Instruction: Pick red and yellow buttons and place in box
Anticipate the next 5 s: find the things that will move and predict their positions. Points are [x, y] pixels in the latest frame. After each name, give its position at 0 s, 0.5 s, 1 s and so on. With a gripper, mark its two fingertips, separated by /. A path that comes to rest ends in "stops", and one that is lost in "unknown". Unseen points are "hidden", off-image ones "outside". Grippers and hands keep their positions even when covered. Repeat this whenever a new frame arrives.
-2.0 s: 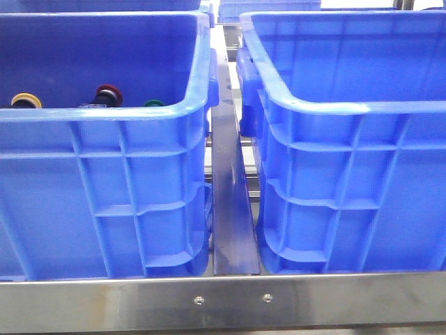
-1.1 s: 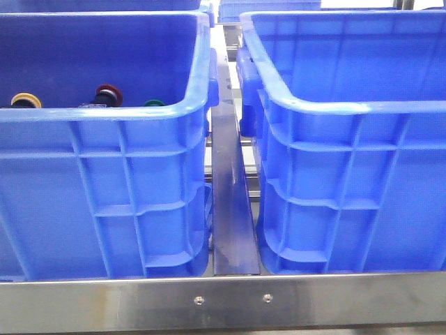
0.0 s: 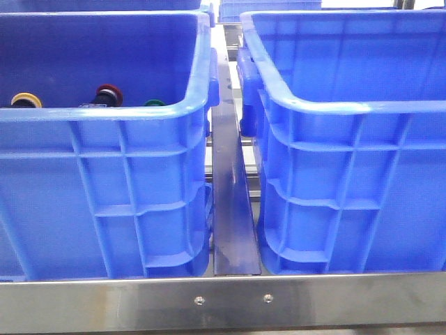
red push button: [102, 100] [102, 100] [102, 100] [101, 101] [100, 102] [91, 69] [94, 6] hidden hidden hidden hidden
left gripper: outside [33, 43]/[88, 43] [62, 77]/[112, 81] [75, 98]/[116, 102] [82, 114]/[114, 116] [72, 86]/[103, 86] [70, 22]/[106, 13] outside outside outside outside

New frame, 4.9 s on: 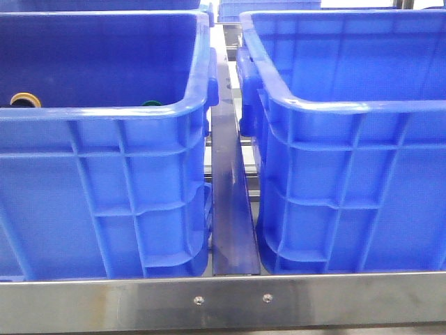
red push button: hidden hidden hidden hidden hidden hidden hidden [376, 81] [374, 98] hidden [375, 102]
right gripper: outside outside outside outside outside outside outside [358, 80]/[387, 81] [354, 98]/[385, 100] [338, 104]/[398, 106] [347, 54]/[419, 59]

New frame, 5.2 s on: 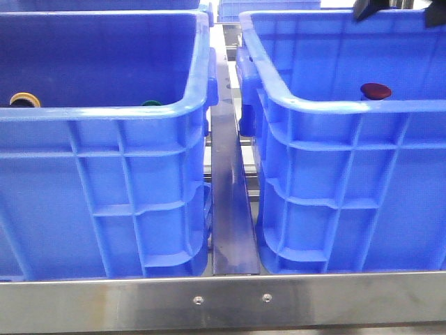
yellow push button: [22, 106] [22, 106] [22, 106] [22, 106] [22, 106] [22, 106] [29, 104] [11, 82] hidden hidden hidden
left gripper: outside outside outside outside [0, 63]/[31, 63] [0, 112]/[50, 112] [3, 117]/[33, 117] [0, 101]/[11, 102] outside outside outside

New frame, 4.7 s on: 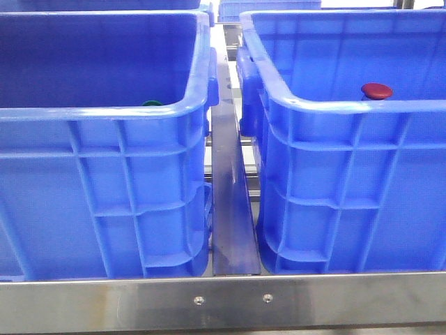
right gripper: outside outside outside outside outside outside outside outside outside [430, 91]/[445, 93] [419, 98]/[445, 101]

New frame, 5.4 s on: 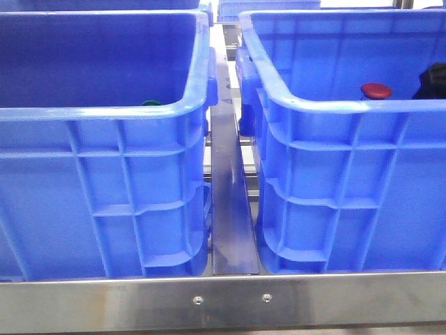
right gripper: [414, 102]/[445, 105] [427, 64]/[445, 67] outside outside outside outside outside outside outside outside outside

